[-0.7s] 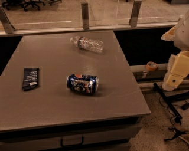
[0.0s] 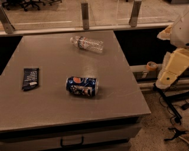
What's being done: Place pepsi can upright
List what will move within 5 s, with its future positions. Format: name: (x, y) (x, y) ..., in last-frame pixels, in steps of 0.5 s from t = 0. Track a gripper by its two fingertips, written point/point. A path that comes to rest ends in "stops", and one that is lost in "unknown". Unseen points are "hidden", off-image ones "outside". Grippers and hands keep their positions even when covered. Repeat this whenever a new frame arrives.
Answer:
blue pepsi can: (82, 87) (82, 87) (82, 87) (82, 87) (82, 87) (82, 87) (82, 87) (82, 83) (82, 80) (83, 70) (86, 60)
robot gripper: (161, 86)/(159, 36) (123, 79)/(130, 34) (89, 81)/(100, 37) (77, 93)/(85, 53) (72, 96)/(79, 63) (71, 95)/(76, 71) (70, 94)/(73, 78) (71, 90)/(73, 75) (71, 87)/(74, 72) (72, 75)/(75, 61) (75, 60)/(78, 46)

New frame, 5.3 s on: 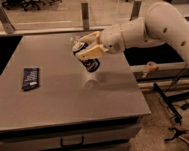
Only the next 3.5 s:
blue pepsi can: (86, 57) (85, 59) (86, 63) (85, 68) (83, 72) (82, 74) (81, 76) (81, 76)
robot gripper: (77, 55)/(80, 41) (79, 55)/(82, 41) (81, 58)/(83, 45) (80, 64)/(83, 51) (78, 68)/(82, 54) (78, 75)/(84, 55) (81, 86)/(94, 51) (97, 85)/(113, 51)

